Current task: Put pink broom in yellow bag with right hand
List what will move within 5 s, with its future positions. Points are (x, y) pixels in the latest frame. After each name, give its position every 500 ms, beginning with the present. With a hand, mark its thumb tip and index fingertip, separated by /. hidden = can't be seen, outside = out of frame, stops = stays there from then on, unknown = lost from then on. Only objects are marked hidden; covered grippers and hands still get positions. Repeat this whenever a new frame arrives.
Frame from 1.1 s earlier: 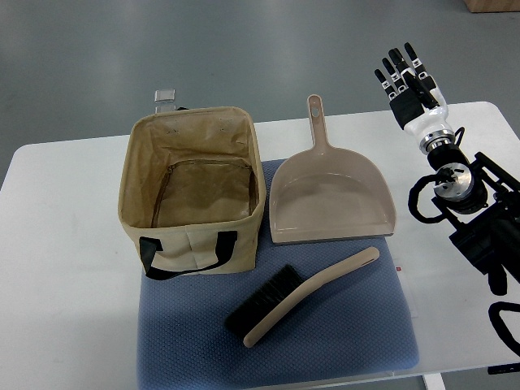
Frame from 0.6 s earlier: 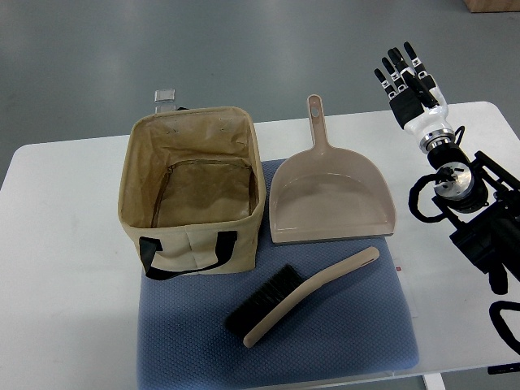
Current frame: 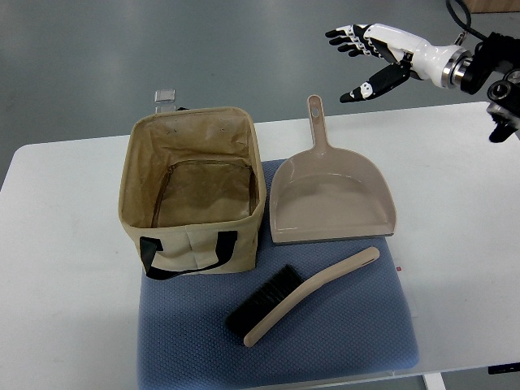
pink broom with black bristles: (296, 297) (296, 297) (296, 297) (296, 297) (296, 297) (296, 297) (306, 282) (324, 256) (342, 139) (271, 105) (232, 157)
right robot hand: (342, 99)/(327, 34) (374, 208)/(312, 160) (368, 240)/(310, 193) (363, 272)/(309, 226) (358, 288)/(310, 246) (352, 286)/(318, 259) (355, 259)/(337, 246) (369, 224)/(353, 213) (407, 114)/(392, 98) (332, 80)/(317, 61) (280, 121)/(258, 104)

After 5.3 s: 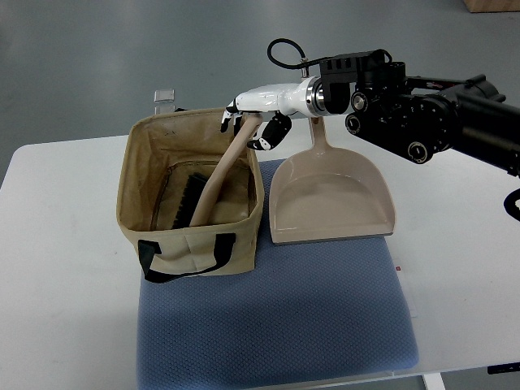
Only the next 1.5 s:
right robot hand: (249, 145)/(223, 130) outside outside (404, 27)/(419, 12)

